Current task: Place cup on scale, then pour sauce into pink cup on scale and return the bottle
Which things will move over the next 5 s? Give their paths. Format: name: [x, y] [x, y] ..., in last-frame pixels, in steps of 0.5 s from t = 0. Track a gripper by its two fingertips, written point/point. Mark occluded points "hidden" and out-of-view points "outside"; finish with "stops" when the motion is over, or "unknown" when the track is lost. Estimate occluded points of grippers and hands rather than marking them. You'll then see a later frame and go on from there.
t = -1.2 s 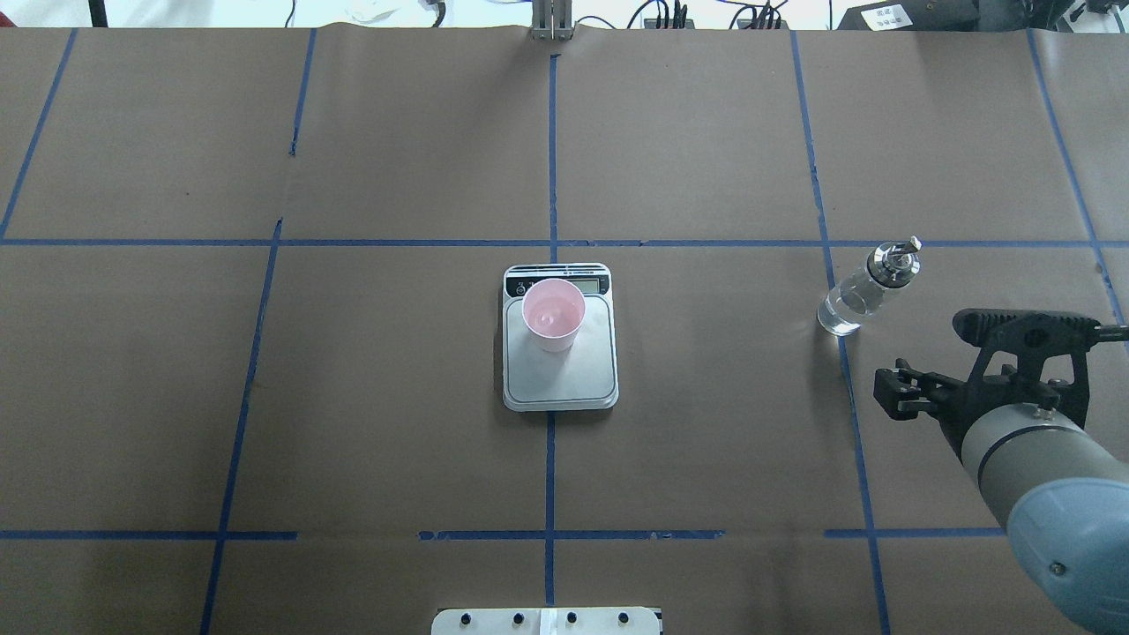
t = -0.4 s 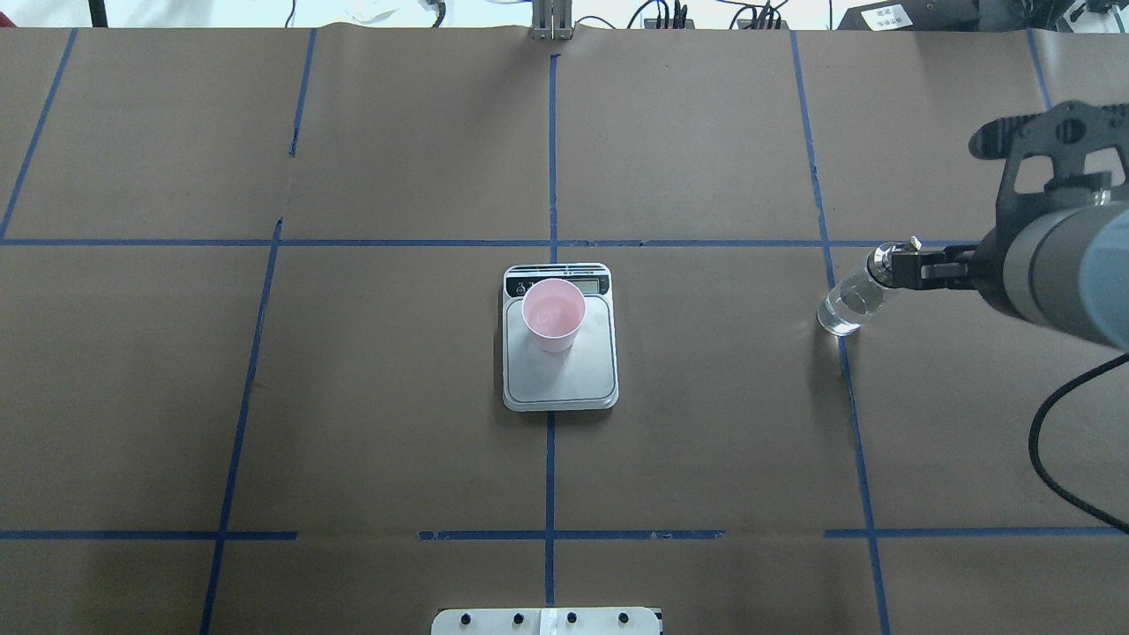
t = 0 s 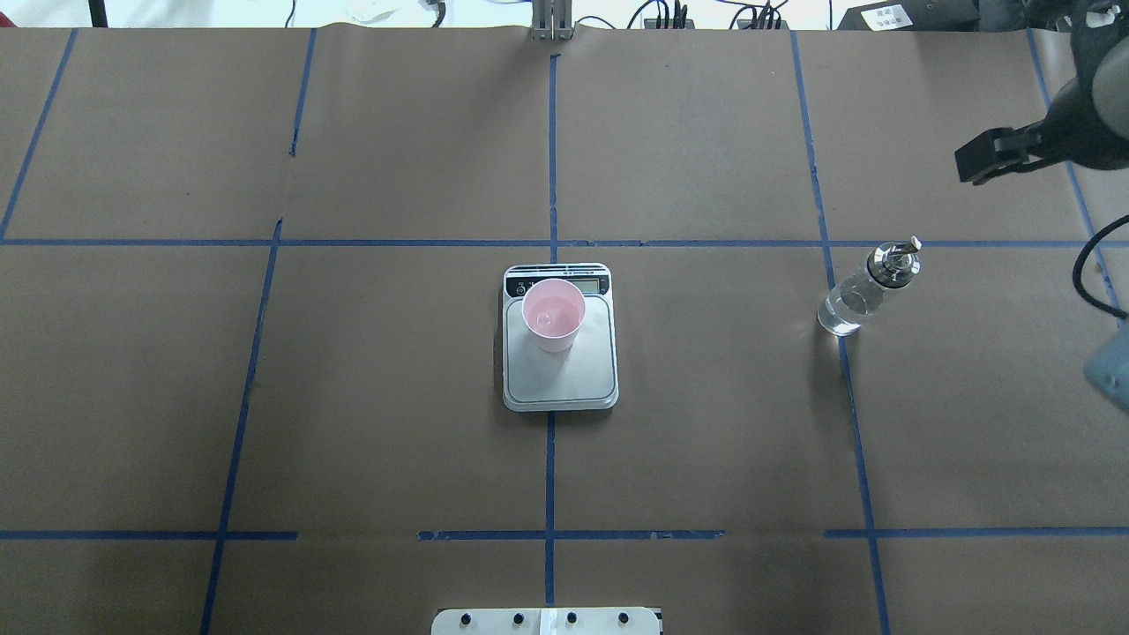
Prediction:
robot's right gripper: [980, 176]/[1088, 156] outside outside outside outside outside stops

